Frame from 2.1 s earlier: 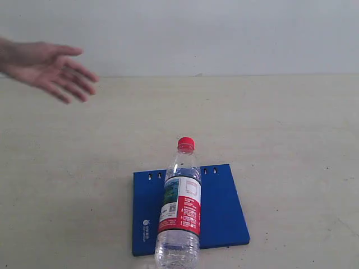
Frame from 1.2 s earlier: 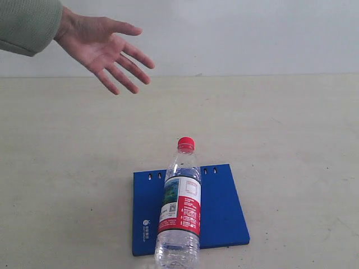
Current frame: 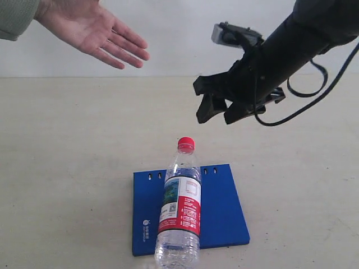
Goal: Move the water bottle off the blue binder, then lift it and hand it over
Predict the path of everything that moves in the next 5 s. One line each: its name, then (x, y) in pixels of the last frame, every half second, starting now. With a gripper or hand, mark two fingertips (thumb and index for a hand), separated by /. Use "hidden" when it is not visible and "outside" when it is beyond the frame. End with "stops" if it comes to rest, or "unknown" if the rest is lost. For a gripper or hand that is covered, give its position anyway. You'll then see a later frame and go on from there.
clear water bottle with red cap: (181, 207) (181, 207) (181, 208) (186, 198) (193, 146) (224, 116) (261, 92) (283, 77) (282, 76) (274, 79) (274, 78)
human hand: (119, 0)/(146, 46) (115, 0)/(138, 54) (112, 3)/(133, 58) (111, 8)/(132, 63) (97, 19)/(121, 73) (103, 31)/(124, 80) (115, 42)/(131, 87) (119, 25)/(138, 66) (118, 4)/(141, 46) (124, 12)/(142, 64) (122, 12)/(141, 63)
robot's right gripper: (198, 120)/(223, 121) (181, 126)/(206, 123) (171, 140)/(202, 135) (178, 150)/(195, 148) (179, 100)/(195, 96) (242, 27)/(260, 24) (281, 37)/(299, 34) (292, 25)/(309, 19) (285, 30)/(302, 26) (270, 36)/(308, 25) (285, 13)/outside

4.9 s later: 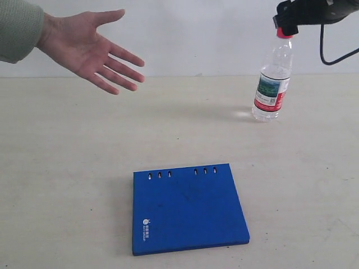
blue ring binder: (188, 208) (188, 208) (188, 208) (188, 208) (188, 208) (188, 208) (187, 207) (186, 204) (185, 204) (178, 205) (173, 206)
human hand: (124, 12)/(143, 64) (114, 8)/(135, 59) (114, 14)/(133, 64) (116, 21)/(136, 72) (123, 31)/(141, 81) (131, 42)/(147, 89) (132, 45)/(148, 92) (129, 45)/(145, 91) (120, 30)/(134, 74) (119, 27)/(132, 69) (130, 22)/(143, 67)
robot's left gripper: outside outside outside outside outside outside outside (56, 117)/(58, 117) (136, 158)/(138, 159) (137, 172)/(138, 172) (119, 186)/(121, 187)
robot's right gripper: (286, 20)/(335, 2) (284, 10)/(302, 0) (260, 16)/(260, 16) (255, 189)/(256, 189) (226, 213)/(226, 213) (225, 243)/(225, 243) (242, 246)/(242, 246) (241, 208)/(241, 208) (241, 222)/(241, 222) (240, 207)/(240, 207) (237, 185)/(237, 185)

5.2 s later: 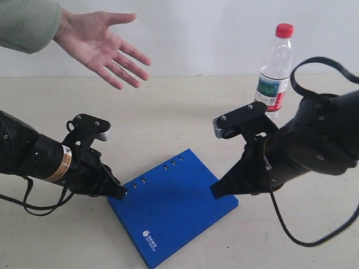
blue ring binder: (172, 206) (168, 205) (167, 206) (174, 212) (177, 214) (177, 214) (177, 214) (177, 214) (171, 213) (167, 210) (164, 208)
human hand: (136, 16)/(150, 63) (132, 0)/(151, 50) (127, 4)/(147, 54) (128, 11)/(147, 60) (128, 11)/(147, 61) (129, 12)/(147, 61) (132, 20)/(149, 68) (137, 27)/(152, 73) (140, 32)/(155, 78) (141, 34)/(155, 79) (140, 36)/(154, 80)
robot's left gripper: (116, 186)/(118, 187) (114, 184)/(116, 185) (119, 205)/(121, 205) (129, 223)/(130, 223) (123, 201)/(125, 202) (122, 208)/(124, 209) (113, 207)/(135, 216) (117, 210)/(139, 219) stops
robot's right gripper: (245, 183)/(245, 183) (238, 211)/(238, 211) (225, 189)/(225, 189) (212, 174)/(212, 174) (241, 171)/(241, 171) (216, 213)/(245, 206) (200, 208)/(229, 203) (197, 200)/(224, 202) (189, 215)/(215, 224) (170, 190)/(195, 201) (167, 212)/(186, 217)

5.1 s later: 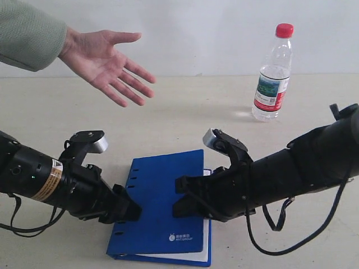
blue ring binder: (164, 207) (167, 188) (169, 173) (176, 166) (186, 172) (192, 177) (194, 178) (181, 151) (147, 91) (131, 58) (121, 61)
human hand: (140, 36)/(154, 81) (146, 40)/(160, 84) (142, 32)/(158, 78) (141, 33)/(155, 79) (140, 31)/(155, 77) (140, 29)/(154, 76) (141, 30)/(155, 77) (144, 28)/(157, 74) (140, 25)/(151, 55) (123, 24)/(132, 29) (117, 22)/(123, 30)
robot's left gripper: (117, 208)/(140, 215) (102, 185)/(124, 188) (139, 182)/(152, 184) (149, 180)/(158, 184) (145, 175)/(147, 179) (153, 190)/(156, 203) (167, 158)/(174, 199) (181, 158)/(184, 170) (130, 85)/(134, 82) (114, 54)/(115, 46) (75, 79)/(76, 56)
robot's right gripper: (175, 213)/(184, 215) (173, 181)/(174, 181) (168, 159)/(169, 159) (161, 166)/(175, 167) (160, 144)/(204, 120) (183, 110)/(228, 70) (194, 109)/(238, 63) (193, 110)/(236, 65) (192, 111)/(235, 66) (190, 115)/(232, 70) (189, 115)/(232, 72)

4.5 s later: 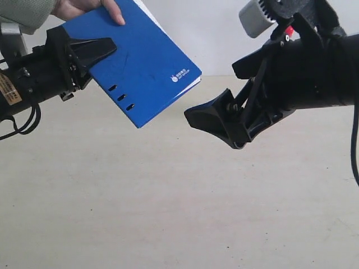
blue ring binder: (131, 58) (121, 61) (99, 66) (105, 75) (109, 80) (112, 81) (109, 83) (115, 84) (123, 84) (126, 82) (123, 84)
human hand: (123, 24)/(132, 29) (117, 22)/(123, 30) (95, 33)/(100, 40) (102, 41)/(107, 48) (107, 44)/(112, 51) (116, 36)/(109, 59) (114, 43)/(107, 62) (122, 42)/(113, 64) (131, 40)/(121, 64) (134, 37)/(124, 62) (131, 39)/(120, 63)
robot's left gripper: (114, 54)/(115, 46) (75, 79)/(76, 56) (47, 111)/(51, 107) outside outside outside outside outside outside stops
robot's right gripper: (190, 115)/(232, 70) (189, 115)/(232, 72) (206, 97)/(219, 85) (243, 59)/(243, 59) outside outside stops

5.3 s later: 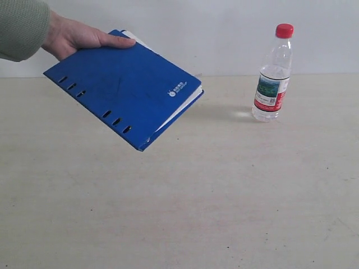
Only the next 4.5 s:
blue ring binder: (126, 89) (141, 94) (130, 104) (131, 98) (131, 92) (131, 85) (128, 86) (128, 93) (124, 104) (123, 110)
human hand: (135, 43)/(123, 67) (151, 43)/(137, 69) (140, 55)/(127, 81) (140, 49)/(128, 75) (139, 42)/(128, 69) (138, 37)/(127, 62) (134, 40)/(124, 64) (135, 48)/(125, 72) (131, 58)/(120, 82) (131, 64)/(119, 89)

